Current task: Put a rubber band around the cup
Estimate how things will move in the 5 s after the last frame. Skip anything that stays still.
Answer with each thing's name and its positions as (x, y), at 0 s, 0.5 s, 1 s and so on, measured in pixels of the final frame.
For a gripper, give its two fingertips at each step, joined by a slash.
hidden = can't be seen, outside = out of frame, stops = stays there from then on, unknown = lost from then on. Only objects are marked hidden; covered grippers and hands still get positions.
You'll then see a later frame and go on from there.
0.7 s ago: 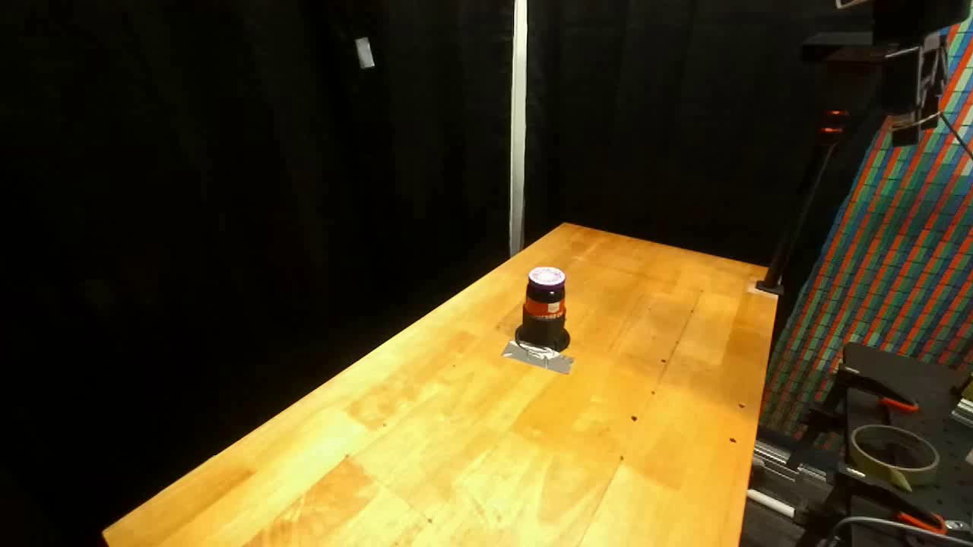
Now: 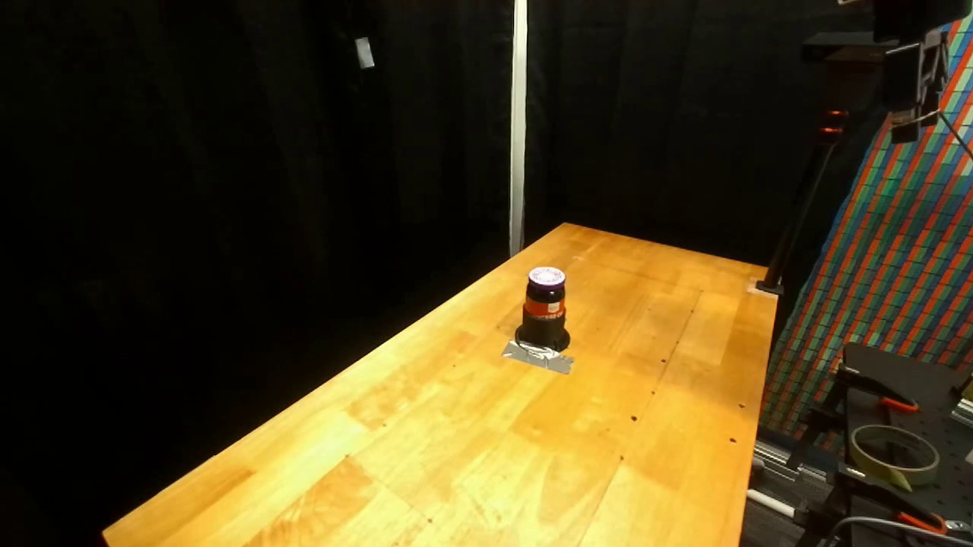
thin rubber band: (915, 122) (876, 130) (837, 139) (792, 150) (667, 185) (583, 220) (548, 244) (537, 263) (539, 275) (557, 278) (566, 285)
gripper: (924, 124)/(905, 140) (924, 124)/(905, 140) (920, 126)/(900, 143) (808, 151)/(779, 170) (678, 184)/(648, 205) (591, 220)/(558, 237) (561, 244)/(527, 258) (553, 268)/(517, 280) (554, 281)/(518, 292) (576, 285)/(539, 300) (593, 291)/(556, 307)

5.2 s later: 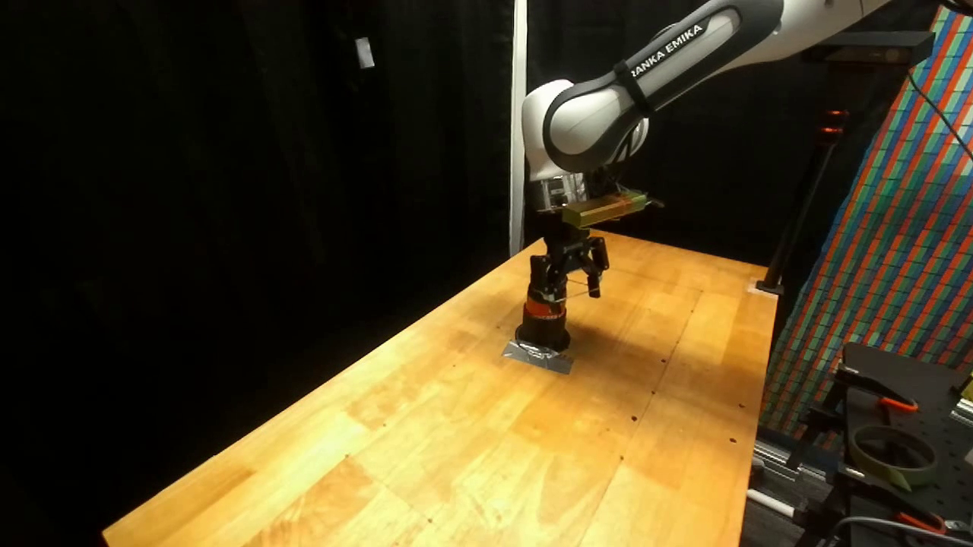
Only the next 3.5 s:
gripper: (595, 296)/(559, 312) (585, 310)/(570, 317) (589, 314)/(586, 315) (592, 308)/(589, 308) (594, 303)/(591, 303) (604, 308)/(602, 309) (605, 303)/(603, 303) (592, 289)/(589, 289)

